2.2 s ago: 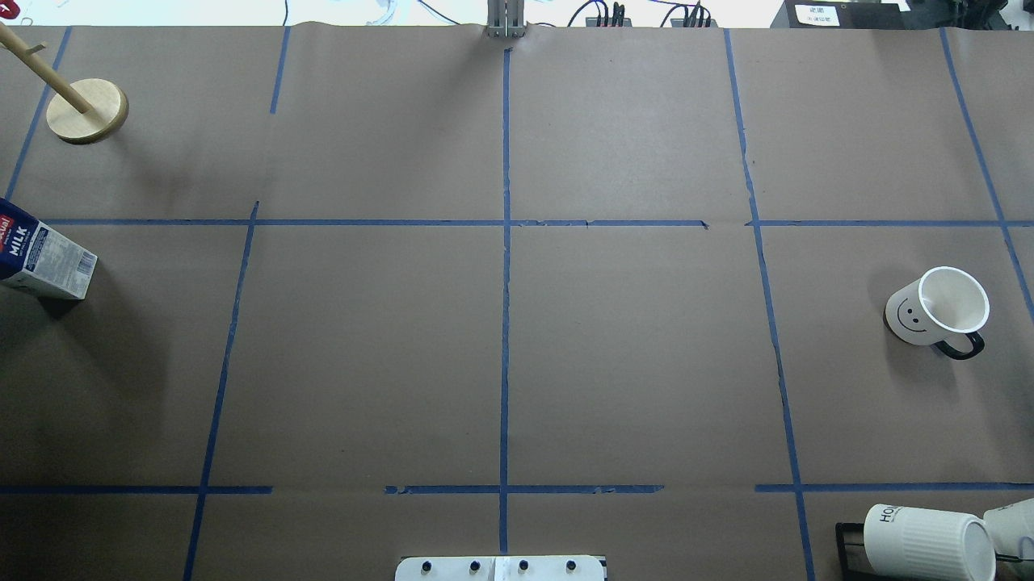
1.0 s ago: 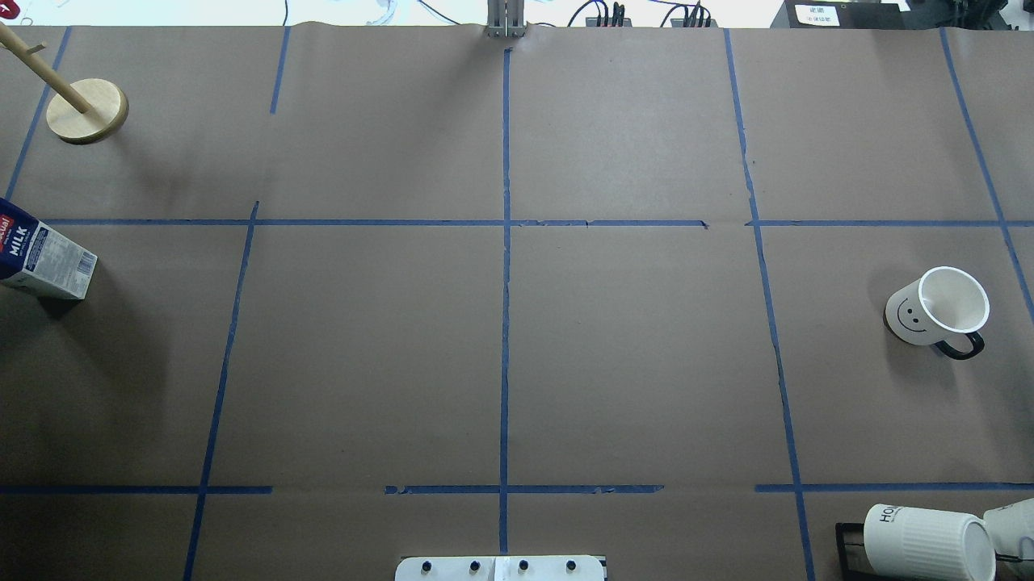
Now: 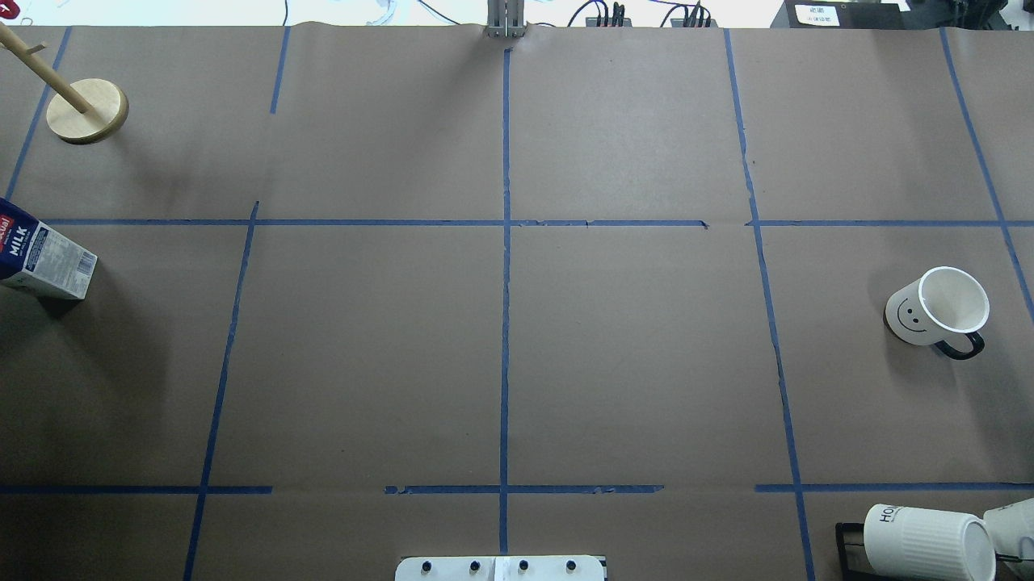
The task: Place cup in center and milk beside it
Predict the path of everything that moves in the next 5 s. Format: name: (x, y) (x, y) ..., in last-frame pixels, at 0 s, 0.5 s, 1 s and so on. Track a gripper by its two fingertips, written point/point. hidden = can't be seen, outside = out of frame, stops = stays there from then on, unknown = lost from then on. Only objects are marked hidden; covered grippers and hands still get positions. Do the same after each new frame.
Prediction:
white smiley mug with black handle: (937, 310) (937, 310) (937, 310) (937, 310) (934, 307) (924, 300) (914, 293) (825, 240) (713, 193) (590, 214) (539, 229)
robot's right gripper: outside outside (983, 257)/outside (959, 292)/(1017, 294) (949, 300)/(1004, 300) (951, 296)/(975, 297) (945, 287)/(949, 288) (883, 236)/(887, 237) (738, 198)/(742, 199) (617, 225)/(621, 228) (565, 237)/(569, 239)

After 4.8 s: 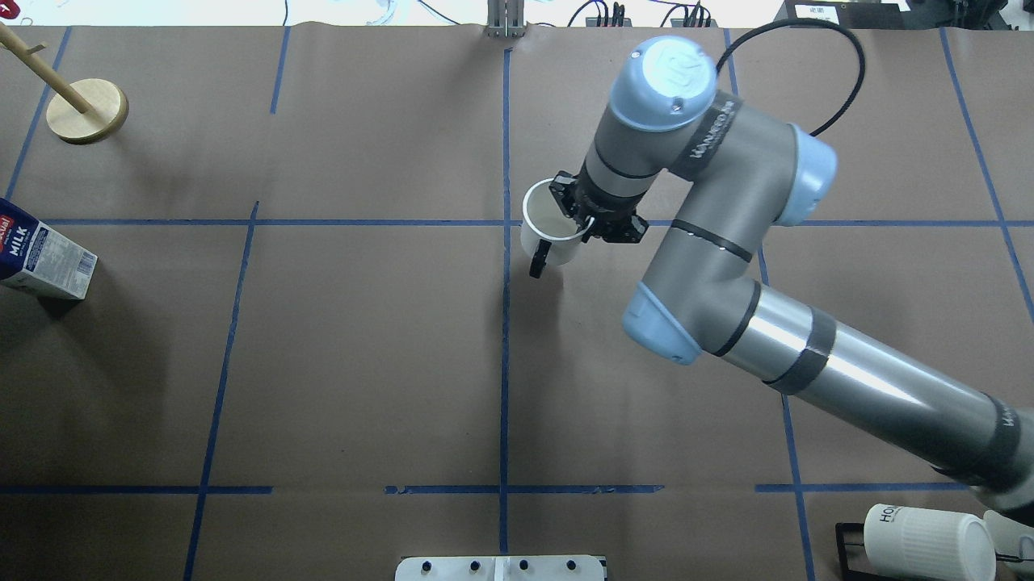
white smiley mug with black handle: (551, 223) (526, 236) (527, 247) (530, 256) stops
robot's right gripper: (582, 234)/(586, 236) (554, 245)/(558, 247) (553, 256)/(556, 258) (551, 255)/(568, 265) (534, 234)/(586, 265) (570, 188)/(625, 223) (662, 141)/(724, 172) (775, 118)/(846, 133) (850, 114)/(922, 120) (880, 111)/(952, 115) (887, 107)/(959, 111)

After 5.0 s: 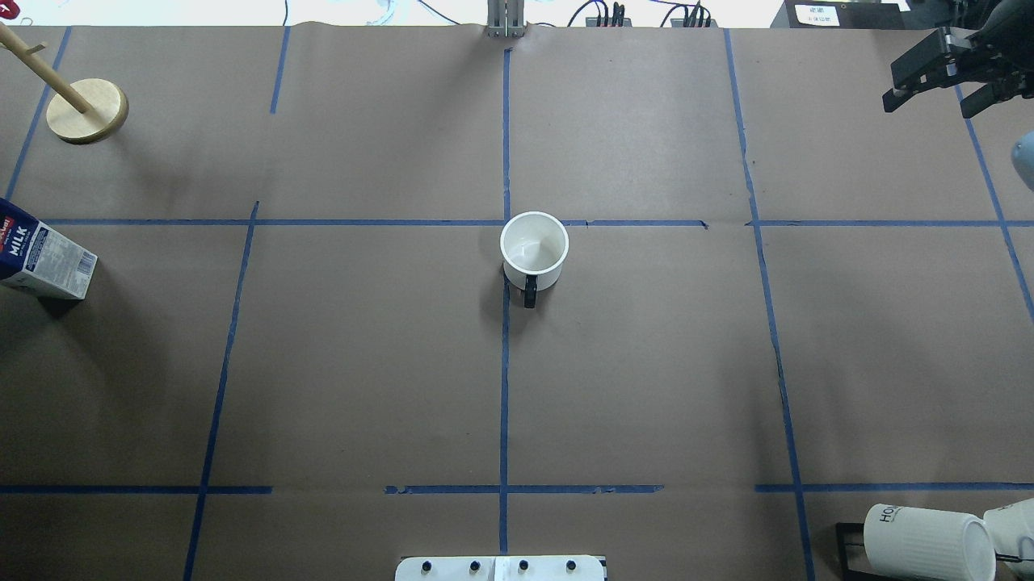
blue and white milk carton: (34, 252) (37, 249) (113, 231) (200, 211) (320, 201) (406, 214) (449, 220) (460, 224) (463, 228) stops
robot's left gripper: outside outside outside/(3, 186) (108, 157)/(145, 155) (289, 172)/(321, 166) (388, 186)/(419, 181) (420, 191)/(451, 186) (437, 196)/(467, 191) (421, 196)/(479, 187) (408, 187)/(478, 175) (267, 155)/(348, 150)
robot's right gripper: (887, 107)/(959, 112) (890, 106)/(962, 111) (912, 120)/(984, 121) (1021, 168)/outside outside outside outside outside outside outside outside

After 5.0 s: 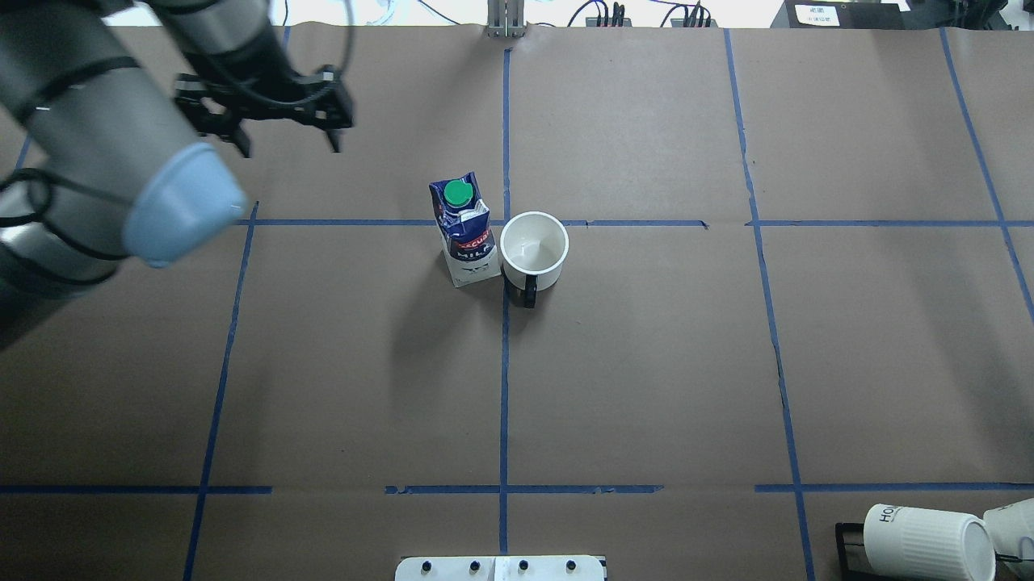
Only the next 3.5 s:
robot's left gripper: (250, 153)/(332, 149) (28, 131)/(110, 140) outside outside outside outside outside outside

